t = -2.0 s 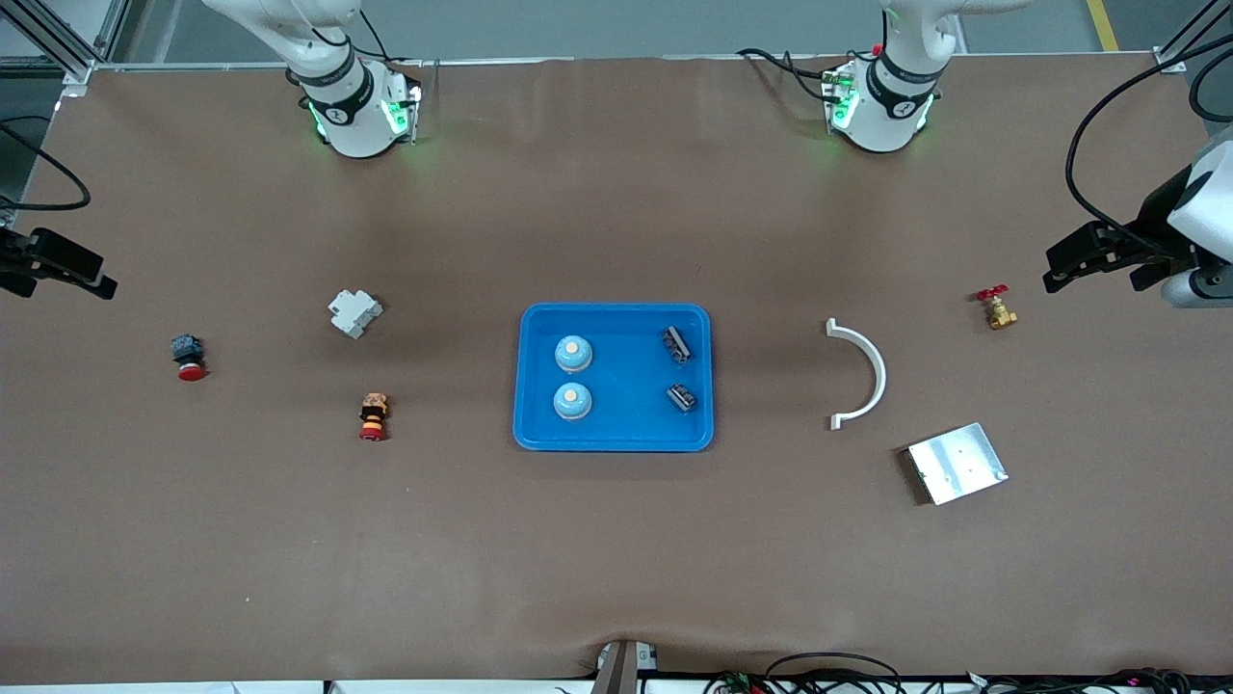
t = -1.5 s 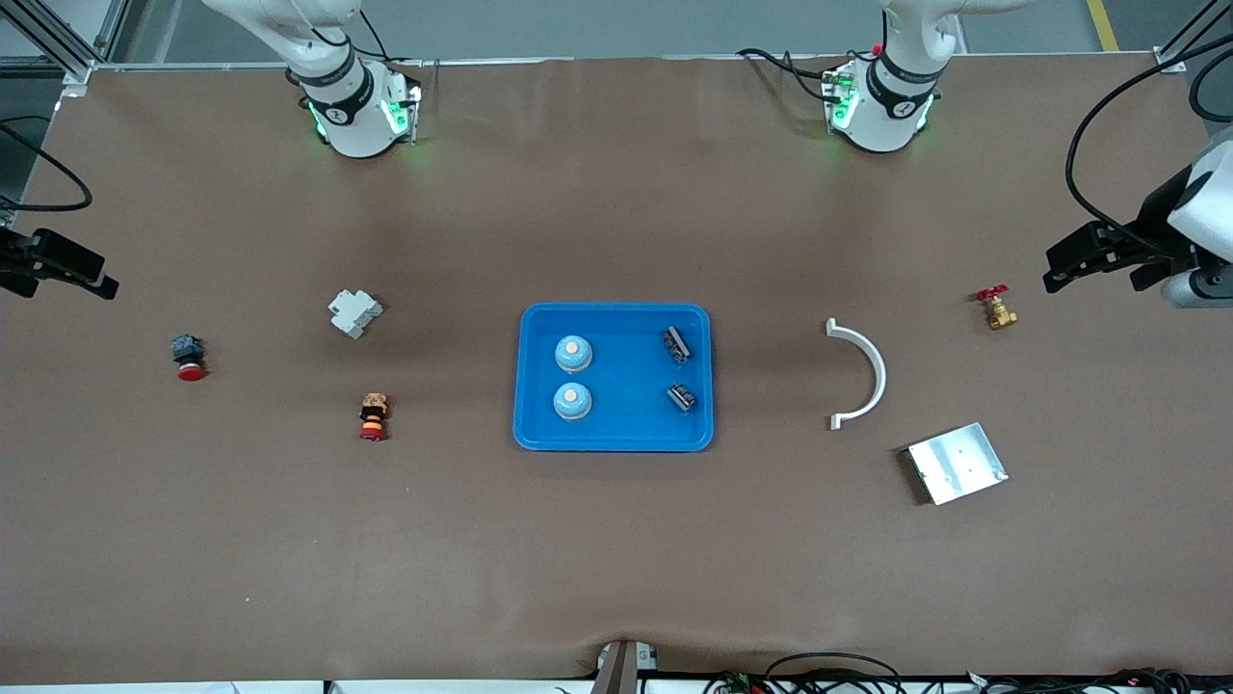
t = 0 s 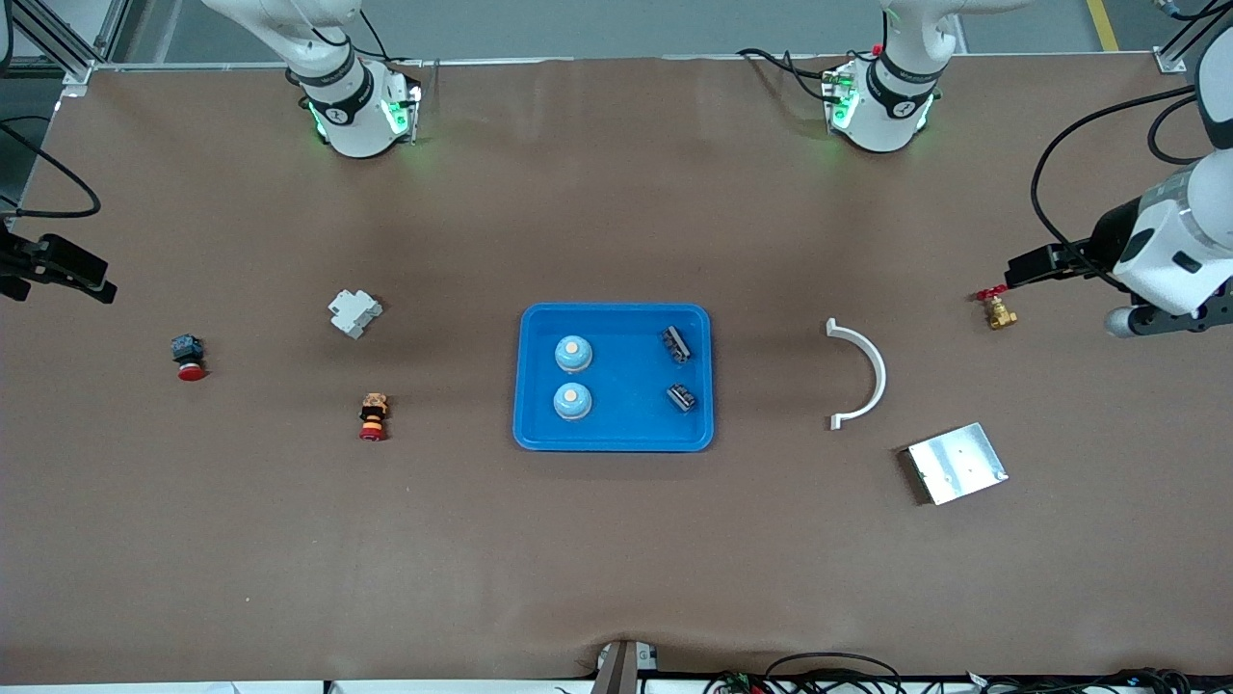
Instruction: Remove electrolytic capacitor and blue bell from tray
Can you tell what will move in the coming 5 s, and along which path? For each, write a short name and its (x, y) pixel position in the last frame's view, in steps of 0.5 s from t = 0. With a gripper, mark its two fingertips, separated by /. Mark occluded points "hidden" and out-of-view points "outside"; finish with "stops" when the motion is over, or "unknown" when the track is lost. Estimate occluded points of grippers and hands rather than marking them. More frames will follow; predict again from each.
robot's left gripper: (1010, 283)/(1081, 273) (943, 289)/(1010, 278) (840, 303)/(903, 284) (760, 348)/(815, 321) (686, 395)/(729, 360) (676, 424)/(710, 383) (661, 421)/(692, 380) (659, 421)/(690, 381) (661, 423)/(691, 384) stops
robot's right gripper: (31, 294)/(111, 296) (46, 302)/(123, 305) (126, 331)/(192, 341) (216, 349)/(266, 374) (380, 363)/(420, 399) (451, 364)/(485, 404) (498, 369)/(529, 411) (519, 376)/(547, 417) (536, 380)/(560, 422) (547, 380)/(570, 422) (557, 379)/(579, 421)

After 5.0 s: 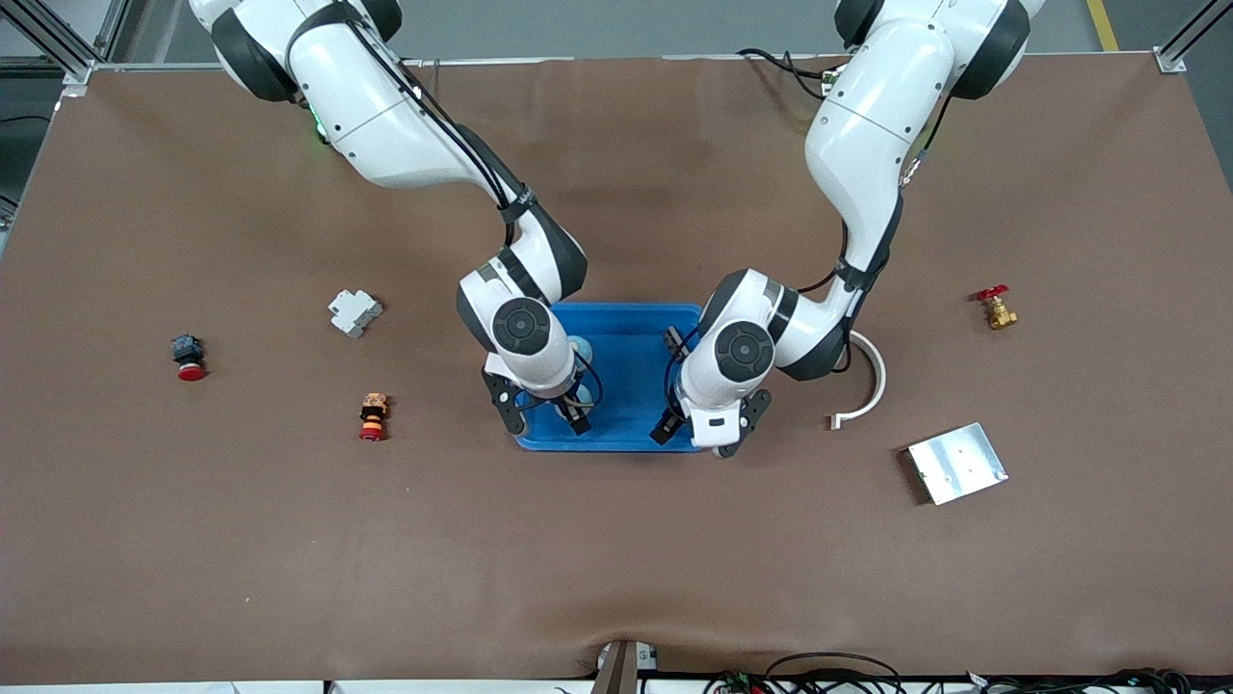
blue bell: (572, 401) (572, 401) (550, 406) (445, 387) (334, 372) (275, 368) (266, 361) (258, 354) (265, 356) (276, 359) (285, 362)
robot's left gripper: (659, 431)/(688, 392) (657, 430)/(685, 393) (664, 420)/(674, 406) (659, 427)/(670, 413) (693, 411)/(705, 397) (745, 395)/(761, 384) (817, 385)/(835, 378) (866, 387)/(885, 384) (896, 389)/(916, 389) stops
robot's right gripper: (557, 379)/(580, 421) (565, 389)/(580, 418) (539, 396)/(555, 427) (427, 379)/(456, 406) (311, 368)/(347, 387) (257, 364)/(294, 374) (251, 358)/(285, 366) (237, 350)/(270, 358) (257, 356)/(287, 364) (266, 358)/(295, 367) (271, 360)/(300, 369)

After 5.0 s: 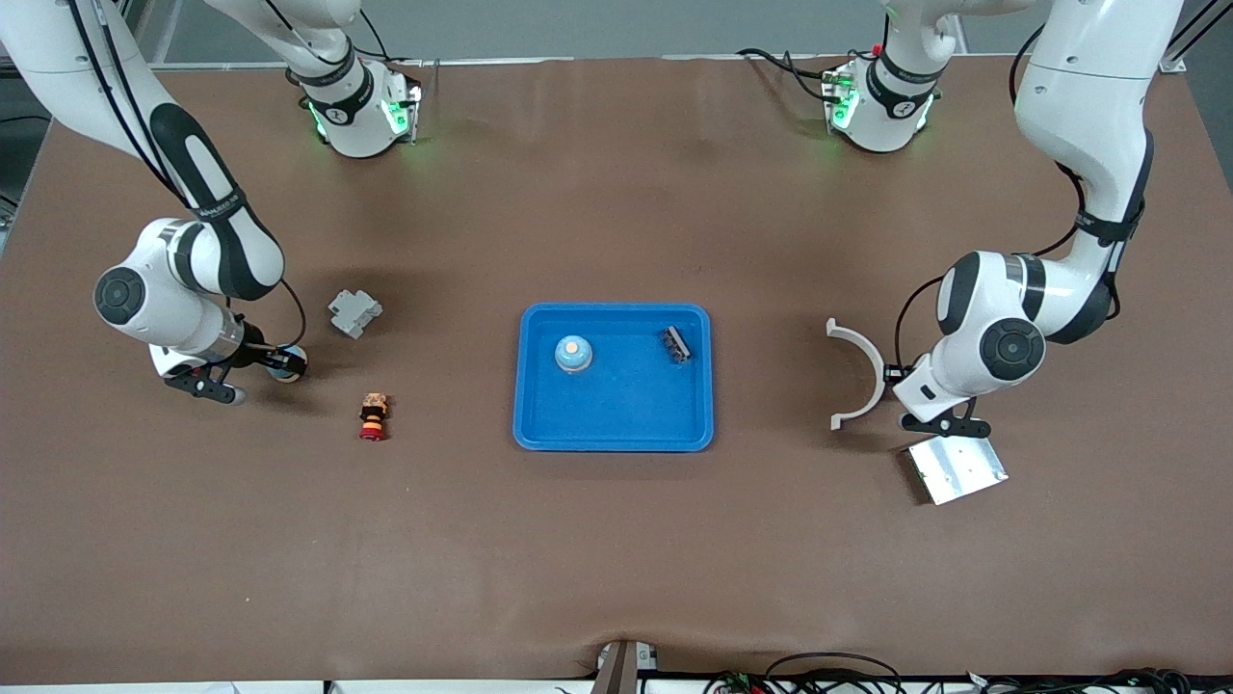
robot's left gripper: (899, 384)/(918, 386) (896, 382)/(915, 384) (895, 382)/(913, 384) (894, 380)/(913, 382) (898, 381)/(917, 383) (891, 380)/(929, 384) (889, 381)/(941, 385) (902, 381)/(955, 385) (887, 377)/(942, 374) (846, 378)/(897, 359) (801, 386)/(845, 354)
robot's right gripper: (271, 360)/(300, 369) (272, 361)/(303, 372) (264, 364)/(304, 378) (248, 365)/(292, 378) (237, 367)/(287, 379) (284, 360)/(336, 381) (349, 353)/(398, 380) (425, 353)/(470, 386) (494, 357)/(532, 390) (531, 349)/(566, 383) (542, 349)/(576, 384)

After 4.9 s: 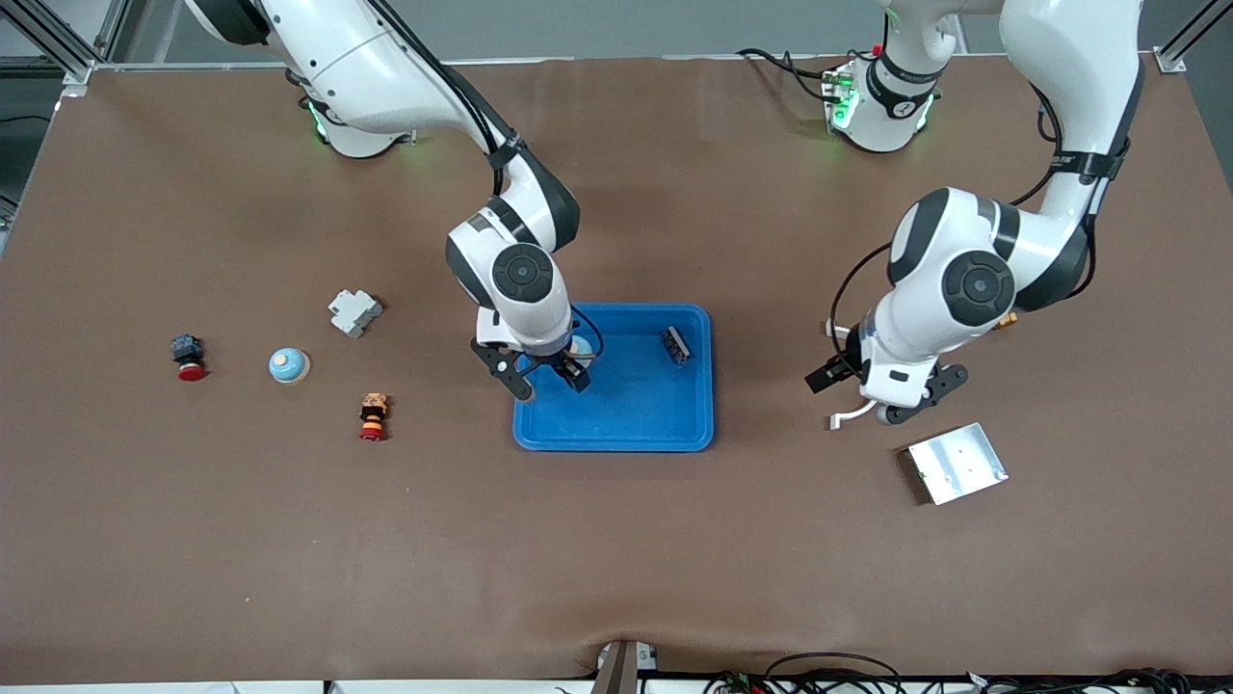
blue bell: (572, 353) (572, 353) (572, 353) (572, 353) (570, 360) (551, 369) (468, 359) (390, 333) (299, 306) (211, 278) (205, 268)
robot's left gripper: (815, 383)/(861, 354) (755, 390)/(795, 354) (709, 399)/(744, 361) (665, 390)/(700, 352) (651, 377)/(686, 342) (654, 376)/(688, 341) (653, 373)/(686, 338) (651, 365)/(684, 331) (654, 363)/(680, 335) (660, 357)/(671, 346) (666, 367)/(677, 356)
robot's right gripper: (539, 347)/(573, 382) (548, 348)/(581, 383) (557, 340)/(589, 374) (560, 344)/(588, 373) (561, 350)/(584, 374) (536, 359)/(560, 383) (453, 352)/(484, 374) (371, 327)/(405, 345) (281, 302)/(316, 316) (193, 276)/(230, 284) (175, 262)/(209, 268)

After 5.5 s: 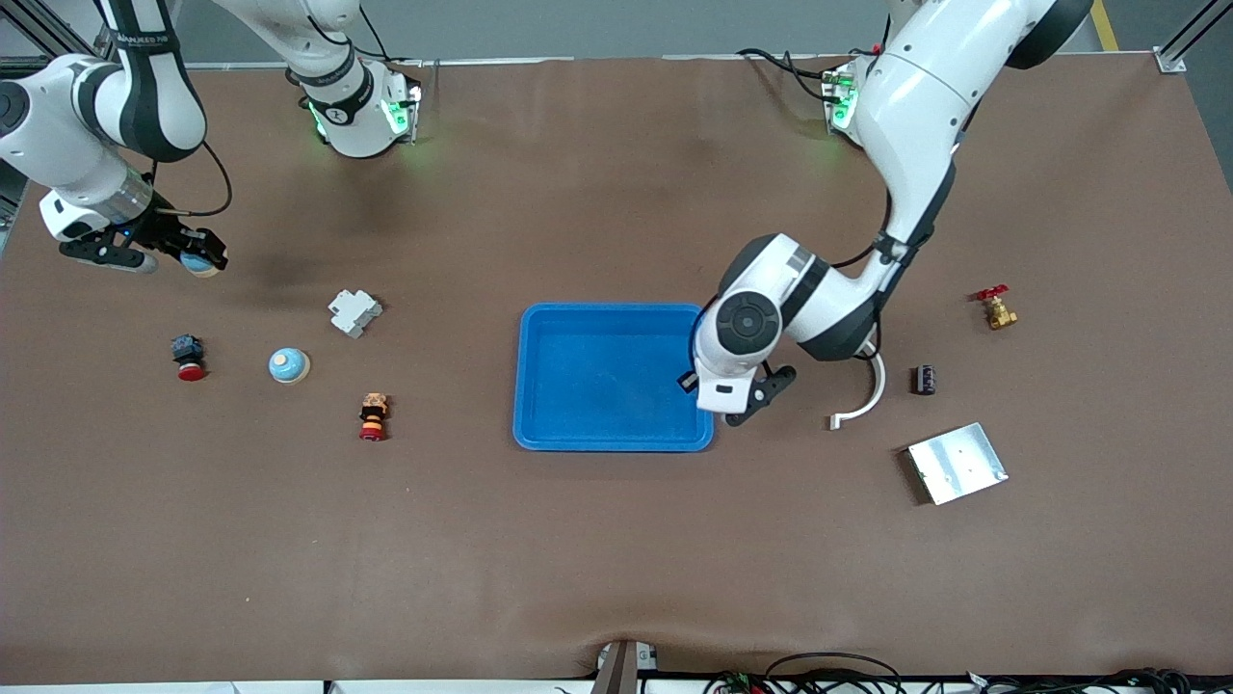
blue bell: (202, 258) (217, 267) (232, 275) (247, 283) stops
robot's left gripper: (699, 373)/(712, 363) (745, 387)/(760, 380) (787, 386)/(803, 381) (804, 383)/(820, 381) (820, 385)/(836, 383) (825, 386)/(841, 384) (827, 386)/(843, 384) (825, 387)/(841, 385) (818, 388)/(849, 384) (809, 391)/(859, 384) (856, 366)/(911, 353)
robot's right gripper: (187, 260)/(221, 265) (207, 266)/(239, 271) (224, 278)/(255, 282) (232, 285)/(263, 290) (238, 288)/(268, 292) (238, 290)/(268, 294) (233, 292)/(277, 298) (236, 301)/(280, 305) (230, 312)/(278, 311) (167, 326)/(225, 325) (177, 346)/(235, 362)

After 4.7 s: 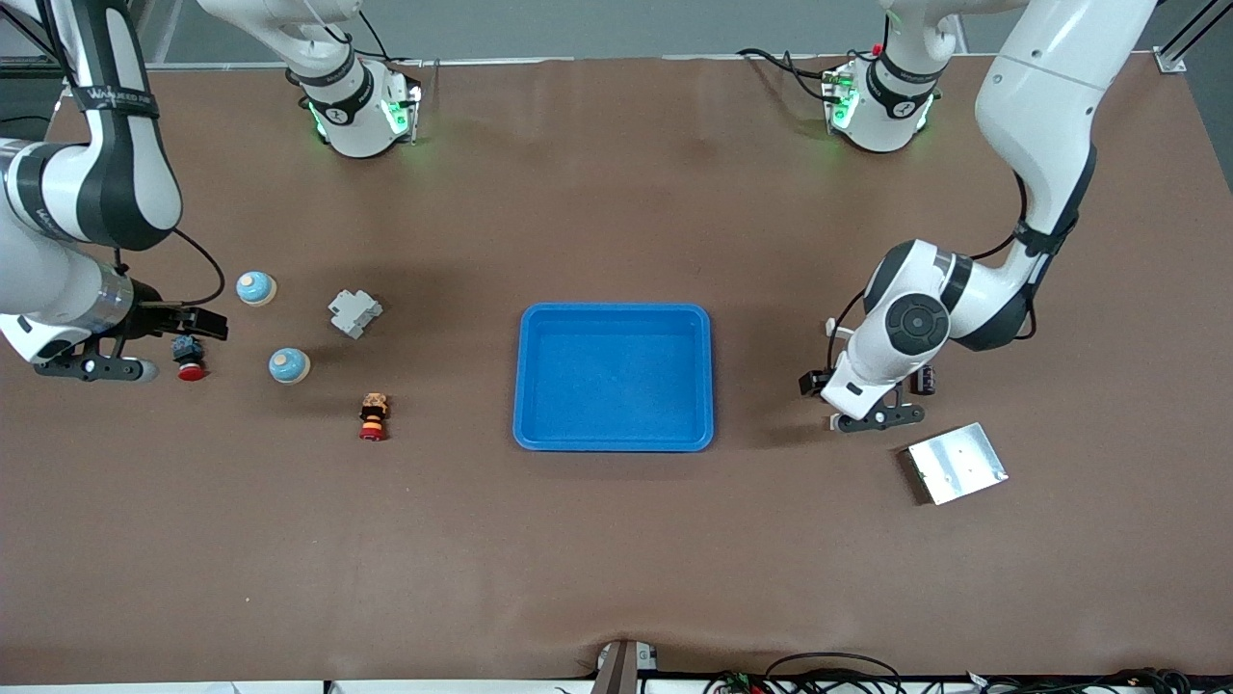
robot's left gripper: (814, 392)/(864, 384) (886, 350)/(944, 341) (960, 309)/(1023, 305) (976, 289)/(1041, 285) (1007, 292)/(1078, 289) (1024, 295)/(1099, 292) (1040, 296)/(1118, 293) (1038, 308)/(1115, 305) (1037, 311)/(1113, 309) (1029, 311)/(1105, 309) (1020, 310)/(1098, 310)
robot's right gripper: (163, 331)/(223, 334) (174, 354)/(232, 372) (158, 382)/(220, 395) (132, 377)/(201, 384) (85, 342)/(164, 339) (48, 321)/(129, 319) (12, 303)/(97, 302) (21, 281)/(105, 279) (24, 271)/(107, 268) (42, 259)/(127, 253) (61, 254)/(145, 247)

